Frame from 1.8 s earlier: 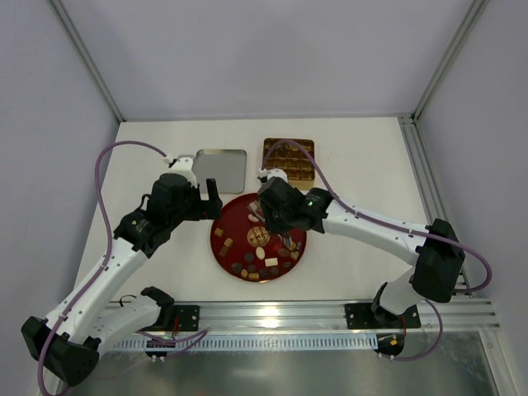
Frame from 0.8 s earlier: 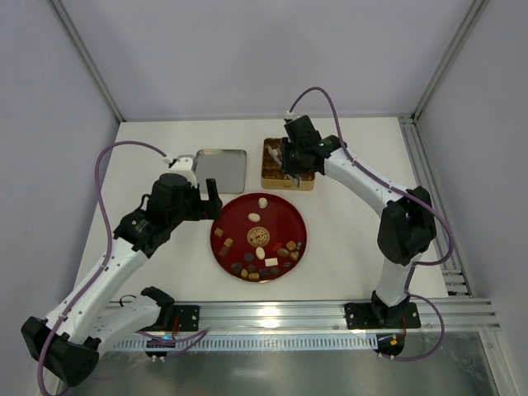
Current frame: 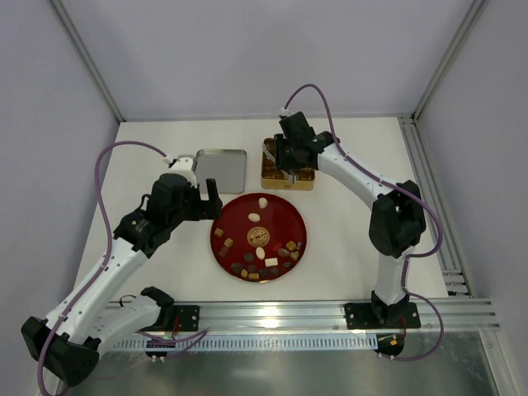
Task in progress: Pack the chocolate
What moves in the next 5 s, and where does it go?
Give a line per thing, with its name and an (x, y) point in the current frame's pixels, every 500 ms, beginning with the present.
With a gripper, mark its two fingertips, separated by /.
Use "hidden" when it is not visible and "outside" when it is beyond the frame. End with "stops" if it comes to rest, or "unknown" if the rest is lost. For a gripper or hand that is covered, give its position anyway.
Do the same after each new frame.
white oval chocolate: (254, 217) (254, 217) (254, 217) (254, 217) (255, 217) (256, 216) (259, 213) (269, 194) (287, 151) (287, 151) (284, 155)
metal tongs: (280, 161) (286, 162) (281, 205) (275, 227) (275, 230) (275, 231) (276, 229) (285, 210) (300, 166) stops
robot's right gripper: (277, 166)/(288, 166) (284, 167)/(295, 167) (278, 221)/(289, 219) (271, 231)/(282, 227) (270, 235)/(280, 231) (272, 234)/(280, 232) (274, 231)/(282, 228) (281, 220)/(289, 218) (299, 170)/(306, 170) (296, 167)/(303, 167) (293, 169)/(301, 168)

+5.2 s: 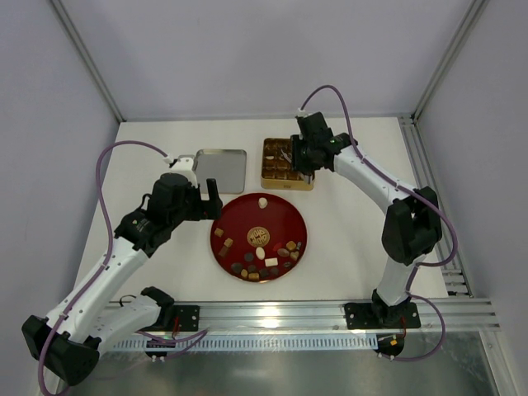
metal tongs: (297, 164) (307, 159) (341, 164) (356, 173) (352, 181) stops
robot's left gripper: (191, 202)/(221, 203) (191, 202)/(221, 203) (192, 202)/(222, 203) (192, 202)/(222, 203) (193, 202)/(222, 203) (193, 202)/(223, 204) (195, 193)/(226, 193) (182, 167)/(202, 165) (192, 174)/(204, 173) (193, 172)/(196, 172) (193, 171)/(193, 171)
robot's right gripper: (292, 168)/(302, 167) (296, 164)/(306, 164) (350, 168)/(360, 171) (349, 179)/(359, 182) (344, 188)/(358, 193) (340, 190)/(362, 198) (344, 184)/(367, 193) (321, 184)/(343, 189) (291, 177)/(312, 179) (268, 163)/(288, 164) (247, 161)/(265, 161)

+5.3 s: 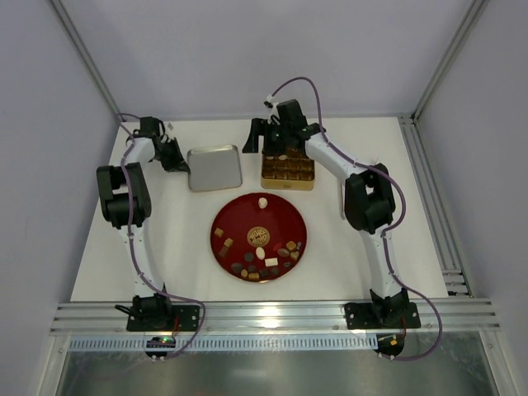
bear-print tin lid with silver underside: (214, 168) (215, 164) (218, 162) (220, 159) (226, 162) (229, 152) (260, 141) (271, 135) (275, 134) (272, 141) (266, 143)
robot's left gripper: (190, 170)/(190, 170) (191, 168)/(191, 167) (192, 164)/(192, 164) (194, 166)/(194, 165) (200, 166)/(200, 166) (193, 160)/(203, 154) (224, 150)/(244, 160) (250, 165)/(269, 184) (255, 150)/(272, 167) (258, 147)/(272, 159) (261, 147)/(269, 154)
robot's right gripper: (243, 152)/(261, 153) (236, 158)/(254, 158) (235, 159)/(253, 159) (229, 153)/(245, 157) (233, 165)/(238, 167) (239, 153)/(240, 154) (269, 142)/(270, 143) (283, 134)/(284, 135) (285, 137)/(286, 138) (283, 143)/(285, 145) (278, 145)/(279, 147)

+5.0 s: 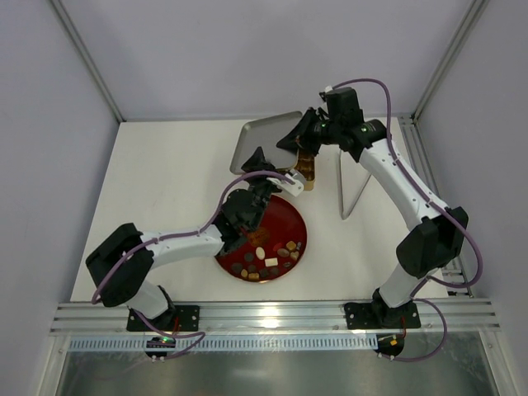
bear-print tin lid with silver underside: (266, 144) (266, 141) (266, 139) (268, 134) (271, 126) (276, 121) (285, 133) (285, 147) (285, 151) (284, 155) (281, 155)
robot's left gripper: (261, 147)/(269, 154) (267, 152)/(268, 154) (265, 149)/(267, 151) (269, 149)/(271, 150) (259, 122)/(261, 122) (272, 127)/(273, 126) (277, 129)/(277, 128) (277, 145)/(277, 144) (277, 148)/(278, 146) (276, 156)/(277, 151) (273, 158)/(275, 152)
robot's right gripper: (278, 145)/(280, 147) (277, 142)/(279, 143) (272, 133)/(288, 146) (290, 108)/(309, 121) (319, 105)/(339, 118) (318, 120)/(338, 133) (309, 134)/(328, 147) (307, 139)/(325, 151) (306, 143)/(324, 155) stops

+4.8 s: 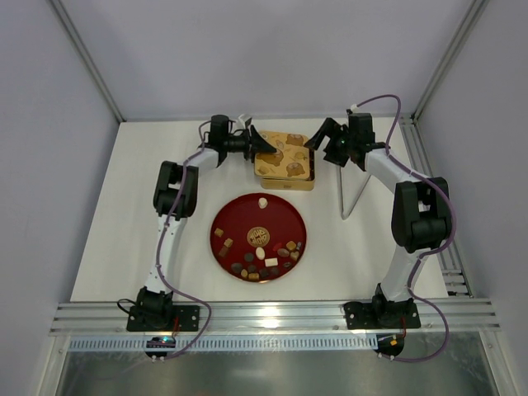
bear-print tin lid with silver underside: (282, 155) (279, 156) (277, 156) (273, 157) (271, 158) (270, 159) (271, 158) (272, 159) (274, 163) stops
robot's left gripper: (274, 158)/(276, 152) (271, 159)/(274, 151) (267, 161)/(272, 153) (263, 163)/(268, 155) (258, 163)/(264, 154) (253, 162)/(259, 152) stops
robot's right gripper: (306, 146)/(324, 158) (306, 147)/(324, 158) (306, 150)/(324, 161) (306, 151)/(323, 162) (305, 151)/(322, 162) (304, 152)/(320, 162) (303, 155)/(317, 165) (302, 158)/(314, 166) (301, 160)/(312, 167) stops

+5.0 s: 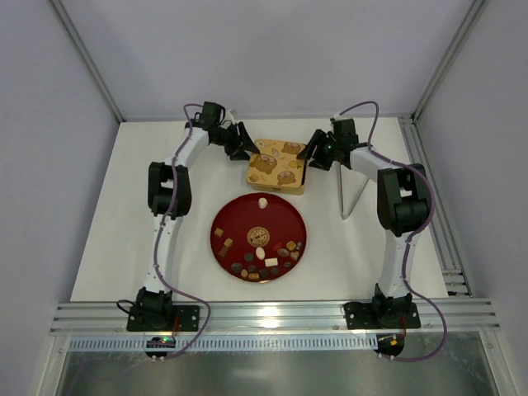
robot's left gripper: (252, 160)/(260, 154) (254, 161)/(263, 154) (251, 166)/(263, 158) (247, 165)/(262, 157) (244, 159)/(261, 152) (234, 158)/(250, 152) (224, 175)/(238, 175) (228, 178)/(241, 182) (230, 177)/(242, 183) (236, 182)/(248, 189) (240, 180)/(252, 188)
robot's right gripper: (298, 158)/(308, 165) (298, 156)/(307, 161) (293, 156)/(302, 161) (287, 157)/(301, 164) stops

